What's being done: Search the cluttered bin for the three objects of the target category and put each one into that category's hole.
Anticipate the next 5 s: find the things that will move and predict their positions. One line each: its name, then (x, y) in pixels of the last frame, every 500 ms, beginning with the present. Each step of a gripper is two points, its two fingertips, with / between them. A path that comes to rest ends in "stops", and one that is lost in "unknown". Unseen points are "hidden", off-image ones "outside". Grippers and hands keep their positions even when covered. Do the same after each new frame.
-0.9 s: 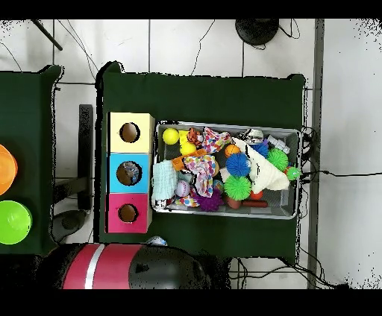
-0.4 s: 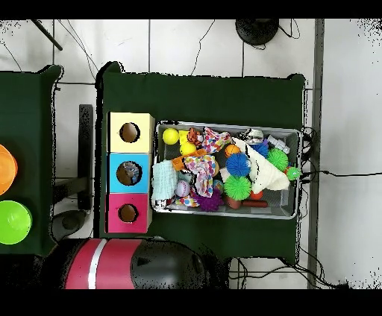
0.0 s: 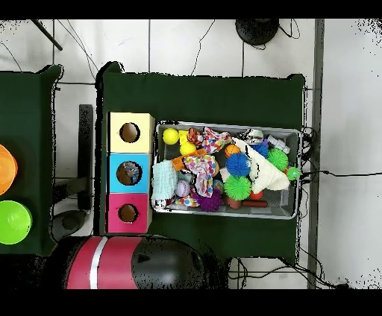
silver and blue toy: hidden hidden hidden hidden hidden (162, 234) (162, 234) (162, 234) (162, 234) (163, 237) (168, 249)
gripper: (159, 255)/(170, 253) (159, 254)/(169, 253) (159, 254)/(169, 253) (158, 254)/(169, 252) (157, 251)/(167, 250) (158, 237)/(168, 235) (158, 237)/(168, 235) (159, 237)/(167, 236) (159, 237)/(167, 236) (158, 237)/(167, 236) (166, 259)/(175, 260)

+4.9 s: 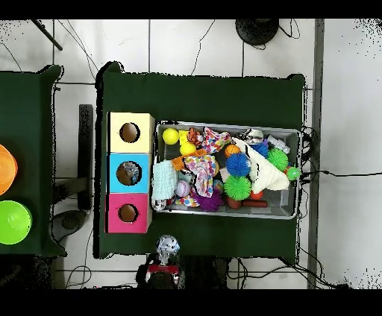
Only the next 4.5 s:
silver and blue toy: (168, 248) (168, 254) (164, 259) (156, 265) (154, 266) (155, 262) hidden (82, 236) stops
gripper: (163, 252)/(172, 252) (166, 262)/(176, 263) (158, 263)/(167, 264) (148, 269)/(157, 269) (147, 272)/(153, 271) (144, 260)/(144, 260) (139, 251)/(139, 251) (153, 241)/(153, 241) (163, 235)/(163, 235) (185, 228)/(185, 228)

